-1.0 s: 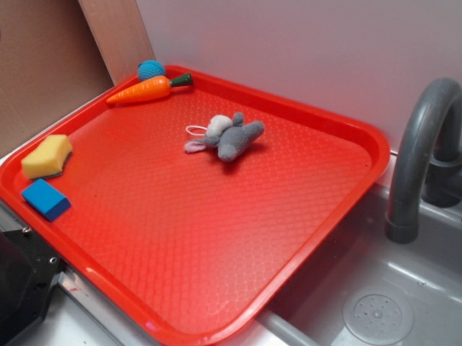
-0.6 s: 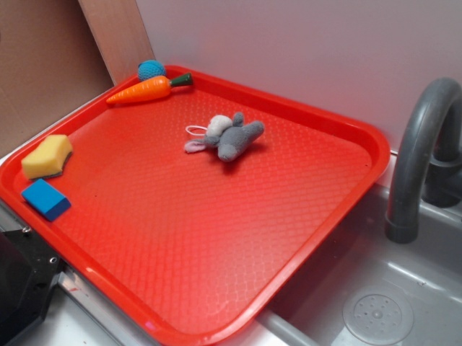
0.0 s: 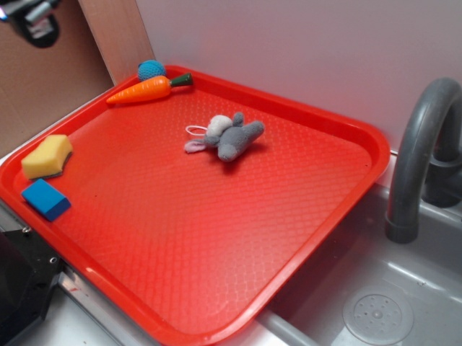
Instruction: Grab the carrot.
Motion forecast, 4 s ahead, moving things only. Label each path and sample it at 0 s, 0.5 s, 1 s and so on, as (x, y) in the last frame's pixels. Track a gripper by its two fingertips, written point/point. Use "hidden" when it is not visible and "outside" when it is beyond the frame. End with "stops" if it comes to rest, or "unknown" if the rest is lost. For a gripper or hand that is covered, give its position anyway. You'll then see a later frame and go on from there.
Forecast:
orange toy carrot: (150, 89) (150, 89) (150, 89) (150, 89) (151, 90) (147, 91) (142, 91) (128, 67) (107, 25)
blue crocheted ball: (152, 73) (152, 73) (152, 73) (152, 73) (154, 73) (152, 73) (150, 74) (142, 82) (131, 95)
robot's right gripper: (14, 18)/(45, 36) (82, 4)/(101, 42) (106, 51)/(121, 83) (102, 68)/(117, 98) (128, 75)/(141, 104) (134, 77)/(144, 100) (130, 80)/(139, 100) (104, 42)/(121, 57) (93, 19)/(112, 28)

